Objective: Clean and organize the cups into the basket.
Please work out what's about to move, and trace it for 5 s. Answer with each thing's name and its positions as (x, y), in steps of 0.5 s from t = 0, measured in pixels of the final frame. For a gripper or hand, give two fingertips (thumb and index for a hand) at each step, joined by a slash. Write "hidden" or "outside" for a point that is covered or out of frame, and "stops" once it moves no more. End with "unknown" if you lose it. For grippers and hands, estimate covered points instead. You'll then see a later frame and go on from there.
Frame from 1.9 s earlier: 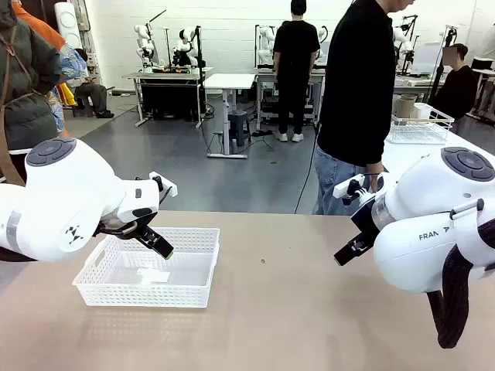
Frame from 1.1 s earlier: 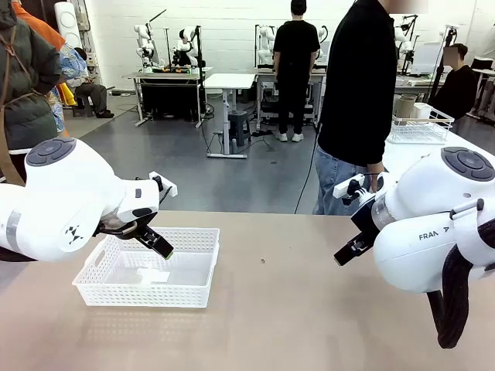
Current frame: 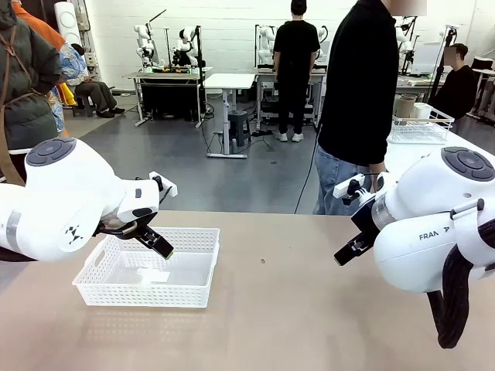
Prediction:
blue cleaning cloth: hidden hidden hidden hidden hidden hidden hidden hidden (425, 101) (423, 105) (426, 115)
hand on the right: (383, 188)/(377, 195) (383, 188)/(377, 195) (386, 185)/(381, 192) (388, 182)/(384, 190) (426, 155)/(430, 162) (432, 151)/(437, 159) (429, 125)/(434, 131) (425, 93)/(432, 94) (425, 79)/(433, 77) (435, 86)/(445, 90) (429, 82)/(439, 87)
hand on the left: outside outside outside outside (407, 107)/(415, 103) outside outside outside outside (414, 83)/(425, 76) (408, 87)/(416, 82)
robot's left gripper: (167, 256)/(143, 238) (167, 256)/(143, 238) (167, 255)/(143, 238) (126, 244)/(105, 220) (113, 267)/(100, 237) (102, 264)/(86, 234) (116, 244)/(104, 229) (35, 204)/(47, 222) outside outside outside
robot's right gripper: (365, 243)/(338, 260) (365, 243)/(338, 260) (365, 243)/(338, 260) (388, 247)/(360, 268) (440, 264)/(409, 297) (443, 268)/(411, 302) (427, 268)/(399, 281) (486, 286)/(483, 260) outside outside outside

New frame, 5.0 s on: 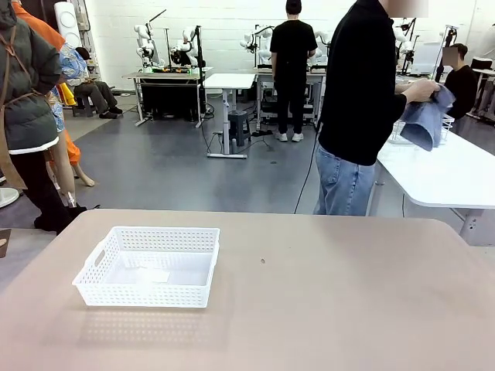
tall brown cup: hidden (404, 83) (404, 94) (412, 121) (432, 164) (364, 257) stops
blue cleaning cloth: (426, 115) (427, 105) (420, 108) (411, 120) (405, 129) (408, 134) (406, 131) (396, 126) (394, 124) (393, 127) (392, 129)
hand on the right: (429, 82)/(439, 87) (439, 79)/(451, 84) (433, 77)/(447, 85) (431, 96)/(436, 110) (449, 148)/(433, 165) (388, 230)/(354, 242) (432, 170)/(442, 186) (414, 117)/(424, 127) (408, 94)/(418, 101) (413, 97)/(423, 103) (412, 100)/(417, 108)
hand on the left: (408, 87)/(416, 82) outside outside (396, 97)/(403, 95) (405, 102)/(413, 104) (409, 107)/(417, 110) (406, 106)/(414, 108) (396, 98)/(404, 99) (393, 93)/(402, 94) (396, 95)/(404, 95) (398, 96)/(406, 98)
robot's left gripper: outside outside outside outside outside outside outside outside outside outside (49, 225)/(15, 225)
robot's right gripper: outside outside outside outside outside outside outside outside outside outside (493, 274)/outside

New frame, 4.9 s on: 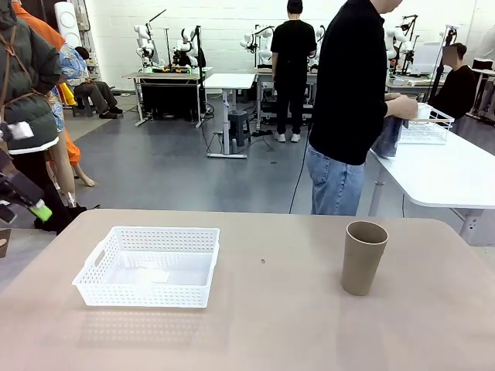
blue cleaning cloth: (391, 130) (397, 124) (405, 118) (414, 111) (420, 104) (417, 105) stops
hand on the right: (412, 100)/(418, 108) (412, 100)/(415, 107) (416, 91)/(421, 97) (419, 81)/(427, 86) (420, 74)/(430, 77) (417, 76)/(428, 80) (417, 79)/(428, 83) (416, 80)/(428, 83) (417, 82)/(428, 84) (418, 83)/(429, 84) (421, 78)/(431, 81)
hand on the left: (398, 96)/(406, 97) (397, 98)/(405, 98) (399, 91)/(407, 89) (401, 84)/(409, 80) (402, 79)/(411, 74) (401, 81)/(412, 76) (403, 81)/(418, 74) (402, 82)/(418, 75) (400, 86)/(412, 80) (398, 88)/(408, 83) outside
robot's left gripper: (44, 217)/(13, 220) (62, 230)/(26, 228) (59, 233)/(23, 232) (98, 240)/(65, 237) (113, 238)/(80, 234) (111, 238)/(77, 234) (111, 238)/(77, 234) (108, 240)/(75, 235) (101, 249)/(68, 242) (101, 254)/(68, 247) (101, 254)/(68, 246)
robot's right gripper: outside (491, 287)/outside (482, 278)/outside (416, 276)/(445, 316) (394, 274)/(408, 307) (394, 257)/(398, 284) (395, 257)/(399, 284) (391, 254)/(396, 281) (386, 243)/(391, 268) (377, 247)/(382, 270) (372, 251)/(377, 273)

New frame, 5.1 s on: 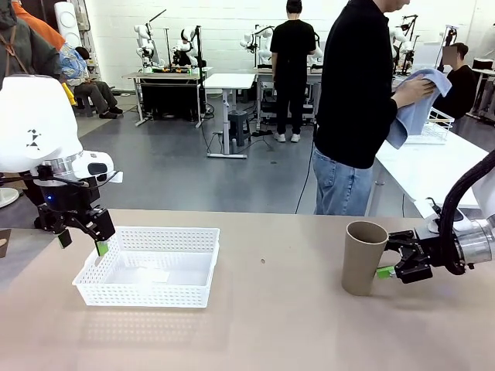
white plastic basket: (148, 267) (148, 267) (148, 267) (148, 267) (148, 267) (148, 267) (148, 267) (148, 267) (153, 267) (155, 272) (178, 260)
tall brown cup: (364, 258) (357, 258) (357, 258) (356, 260) (355, 261) (353, 261) (351, 260) (352, 261) (352, 261) (352, 261) (364, 240)
blue cleaning cloth: (415, 107) (415, 110) (417, 112) (415, 112) (418, 111) (420, 111) (417, 112) (414, 116) stops
hand on the right: (422, 77)/(432, 80) (424, 80)/(434, 85) (424, 82)/(435, 87) (426, 82)/(436, 88) (430, 80)/(440, 87) (428, 82)/(439, 85) (427, 82)/(437, 87) (425, 87)/(436, 91) stops
hand on the left: outside (401, 87)/(411, 79) (401, 89)/(411, 82) (401, 90)/(411, 84) (403, 90)/(413, 82) (405, 87)/(417, 77) (404, 90)/(414, 84) (403, 91)/(412, 87) (410, 89)/(427, 80) (408, 91)/(422, 84) (406, 90)/(420, 81)
robot's left gripper: (101, 254)/(68, 246) (101, 254)/(68, 246) (101, 254)/(68, 246) (104, 255)/(71, 249) (110, 269)/(79, 263) (111, 271)/(80, 265) (109, 279)/(77, 273) (94, 282)/(90, 281) (92, 281)/(92, 281) (93, 282)/(91, 282) (104, 276)/(102, 276)
robot's right gripper: (371, 250)/(376, 273) (357, 255)/(364, 278) (353, 259)/(360, 281) (343, 263)/(351, 286) (340, 262)/(350, 285) (337, 263)/(347, 286) (337, 260)/(346, 283) (335, 270)/(336, 273) (335, 267)/(338, 277) (335, 270)/(336, 274) (344, 255)/(346, 272)

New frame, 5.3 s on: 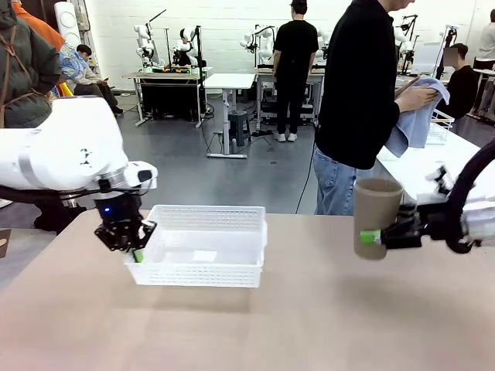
white plastic basket: (200, 246) (224, 257) (244, 265) (246, 264) (248, 263) (250, 262) stops
tall brown cup: (376, 219) (399, 150) (409, 124) (392, 147) (374, 170) (356, 192) (339, 215) (328, 229) (328, 229) (329, 227) (327, 225)
hand on the left: (405, 89)/(420, 77) (404, 91)/(415, 85) outside outside outside outside outside (406, 87)/(420, 79) (403, 90)/(413, 86) stops
robot's left gripper: (134, 263)/(132, 263) (161, 266)/(158, 265) (182, 271)/(180, 270) (191, 271)/(188, 271) stops
robot's right gripper: (362, 225)/(359, 241) (386, 152)/(378, 164) (393, 137)/(382, 147) (395, 143)/(384, 155) (394, 142)/(384, 154) (388, 151)/(378, 167) (338, 220)/(334, 251) (336, 221)/(333, 252) stops

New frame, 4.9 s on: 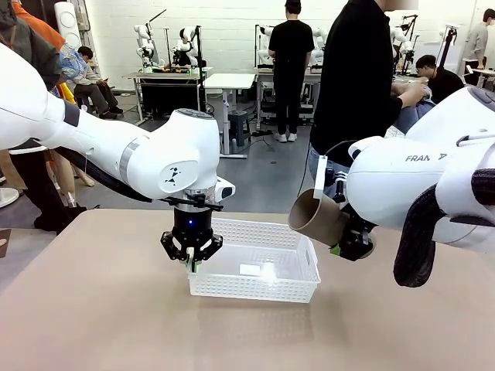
tall brown cup: (331, 224) (313, 227) (296, 230) (282, 229) (287, 238) (282, 237) (279, 248) (276, 258) (276, 265) stops
hand on the right: (422, 82)/(427, 87) outside outside outside (414, 94)/(423, 97) (410, 91)/(419, 95) (411, 91)/(420, 95) (413, 89)/(422, 94) (414, 89)/(423, 93) (413, 90)/(422, 95) outside
hand on the left: (404, 89)/(414, 84) outside outside outside (394, 94)/(404, 93) (395, 93)/(405, 91) (394, 94)/(404, 92) (395, 94)/(404, 92) (395, 94)/(405, 92) (395, 95)/(405, 94) outside
robot's right gripper: (337, 222)/(334, 253) (332, 237)/(347, 268) (298, 232)/(312, 256) (289, 229)/(292, 253) (292, 240)/(292, 263) (287, 239)/(286, 261) (283, 250)/(281, 272) (281, 255)/(279, 281) (284, 254)/(282, 280) (283, 245)/(280, 271) (362, 179)/(361, 202)

